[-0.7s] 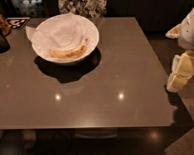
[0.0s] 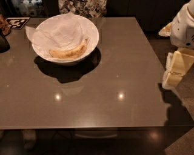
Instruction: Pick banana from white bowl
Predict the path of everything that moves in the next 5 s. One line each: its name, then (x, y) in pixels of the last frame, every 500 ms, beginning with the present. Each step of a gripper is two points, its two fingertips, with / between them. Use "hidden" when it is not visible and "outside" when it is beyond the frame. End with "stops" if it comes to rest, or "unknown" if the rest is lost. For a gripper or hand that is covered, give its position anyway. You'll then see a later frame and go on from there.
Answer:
robot gripper: (166, 87)/(160, 33) (156, 81)/(147, 33) (145, 76)/(134, 32) (131, 62)/(118, 24) (115, 51)/(99, 18) (107, 49)/(93, 18) (99, 46)/(86, 18) (89, 42)/(80, 22) (83, 45)/(75, 27) (79, 50)/(73, 34) (77, 54)/(72, 40)

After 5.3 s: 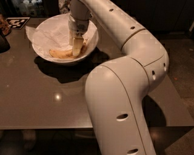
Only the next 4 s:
yellow banana: (70, 52) (70, 52) (70, 53) (70, 52) (69, 51) (68, 49) (68, 47) (68, 49) (69, 58)
robot gripper: (75, 56)/(71, 44) (76, 56)/(72, 45) (76, 57)/(73, 47) (77, 57)/(74, 48) (76, 56)/(74, 47) (76, 54)/(73, 45) (76, 53)/(73, 42) (78, 56)/(74, 45) (81, 66)/(76, 54)

